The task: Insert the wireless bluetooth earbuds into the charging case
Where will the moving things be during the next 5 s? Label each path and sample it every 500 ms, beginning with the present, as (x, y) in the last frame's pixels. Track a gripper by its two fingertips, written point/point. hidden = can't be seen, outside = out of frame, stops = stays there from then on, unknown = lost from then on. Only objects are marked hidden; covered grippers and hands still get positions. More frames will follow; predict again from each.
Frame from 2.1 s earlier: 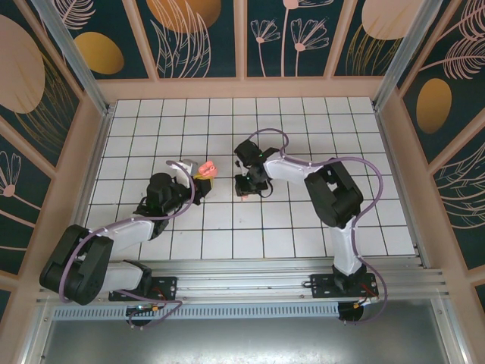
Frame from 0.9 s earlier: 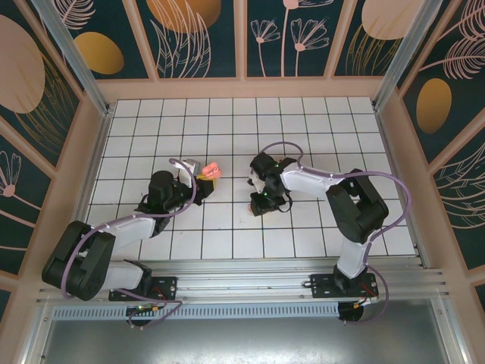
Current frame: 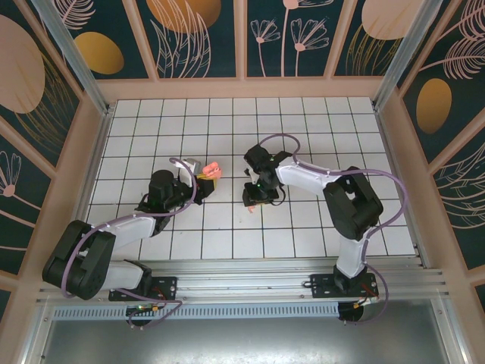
robot's right gripper: (249, 205)/(257, 204) (248, 206)/(256, 205) (248, 206)/(256, 205) (249, 206)/(255, 205) (247, 202)/(252, 201) (240, 179)/(245, 179) (236, 157)/(239, 156) (221, 157)/(225, 154) (213, 162)/(217, 160) stops

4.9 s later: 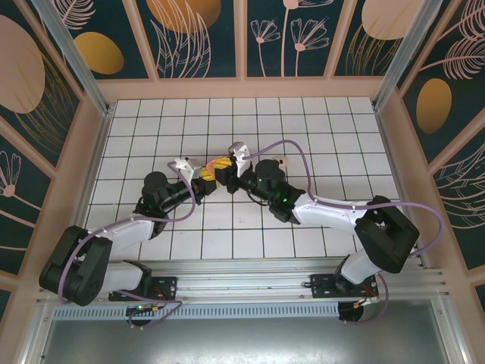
pink charging case: (214, 166) (215, 165) (216, 165) (217, 165) (217, 166) (220, 169) (222, 175) (222, 177) (223, 177) (224, 178) (229, 174)
robot's left gripper: (217, 171)/(220, 175) (217, 172)/(220, 176) (217, 172)/(220, 176) (217, 171)/(220, 175) (218, 171)/(221, 175) (219, 173)/(222, 178) (224, 179)/(226, 184) (225, 180)/(227, 186) (226, 179)/(228, 185) stops
robot's right gripper: (214, 165)/(217, 163) (214, 168)/(217, 164) (215, 171)/(219, 166) (214, 173)/(221, 165) (213, 174)/(221, 164) (228, 164)/(236, 153) (223, 168)/(227, 159) (220, 175)/(222, 168) (232, 170)/(236, 163) (222, 176)/(224, 170) (237, 177)/(239, 169)

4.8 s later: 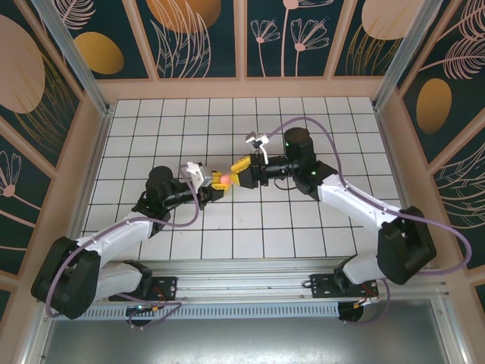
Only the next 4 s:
pink charging case: (226, 180) (235, 162) (248, 162) (253, 171) stops
robot's left gripper: (227, 179)/(229, 184) (233, 166)/(236, 168) (247, 163)/(250, 162) (247, 174)/(252, 173) (239, 172)/(247, 170) (174, 139)/(199, 136) (128, 175)/(155, 168) (122, 172)/(149, 164) (124, 170)/(151, 163)
robot's right gripper: (230, 177)/(232, 170) (261, 156)/(269, 154) (273, 164)/(282, 165) (273, 166)/(282, 169) (273, 166)/(282, 168) (290, 171)/(311, 175) (333, 169)/(358, 178) (335, 168)/(359, 175) (325, 166)/(350, 169)

